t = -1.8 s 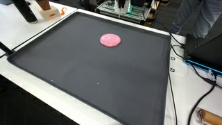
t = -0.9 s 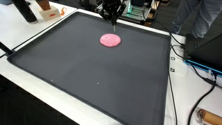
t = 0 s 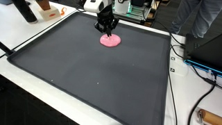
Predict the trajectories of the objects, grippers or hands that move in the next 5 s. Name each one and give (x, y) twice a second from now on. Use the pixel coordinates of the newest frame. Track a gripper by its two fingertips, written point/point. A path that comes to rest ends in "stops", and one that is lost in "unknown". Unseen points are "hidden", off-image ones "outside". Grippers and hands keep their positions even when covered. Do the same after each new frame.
thin wooden stick: (110, 37) (110, 38) (111, 39) (110, 39) (110, 39) (111, 35) (112, 22) hidden hidden hidden hidden
gripper: (108, 36)/(110, 36) (108, 37)/(110, 37) (109, 38)/(111, 38) (109, 38)/(110, 38) (109, 38)/(110, 37) (109, 34)/(111, 33) (110, 21)/(112, 20) (115, 7)/(117, 6) (121, 1)/(123, 0) outside outside

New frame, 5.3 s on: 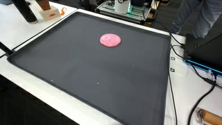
thin wooden stick: hidden hidden (105, 8) (102, 12) (100, 17) (98, 22) (97, 26) (96, 29) (94, 31) (96, 31) (101, 27)
gripper: outside (112, 1)/(114, 0) (104, 6)/(106, 4) (100, 12)/(101, 10) (96, 16)/(97, 15) (95, 21)/(96, 19) (94, 25)/(95, 24) (92, 28)/(93, 27) (91, 31)/(92, 29) (92, 30)/(93, 28) (98, 25)/(100, 23)

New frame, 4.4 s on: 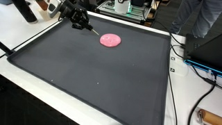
thin wooden stick: (95, 32) (100, 28) (106, 24) (111, 20) (111, 20) (112, 19) (115, 20) (118, 22) (121, 26) (124, 30) (123, 33)
gripper: (91, 30)/(92, 29) (96, 26)/(98, 24) (104, 19)/(106, 18) (109, 18)/(110, 17) (109, 18)/(112, 17) (110, 18)/(112, 17) (110, 18)/(112, 17) (121, 19)/(123, 19) (125, 22)/(127, 22) (126, 28)/(128, 29) (126, 32)/(127, 33)

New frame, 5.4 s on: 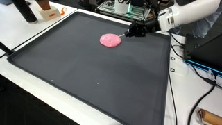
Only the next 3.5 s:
thin wooden stick: (122, 35) (121, 37) (118, 37) (116, 38) (115, 37) (115, 34) (116, 28) (117, 24)
gripper: (125, 35)/(126, 35) (123, 36)/(124, 37) (121, 37)/(122, 38) (118, 37)/(119, 38) (117, 37)/(118, 38) (117, 33)/(118, 34) (116, 26)/(118, 27) (117, 17)/(120, 17)

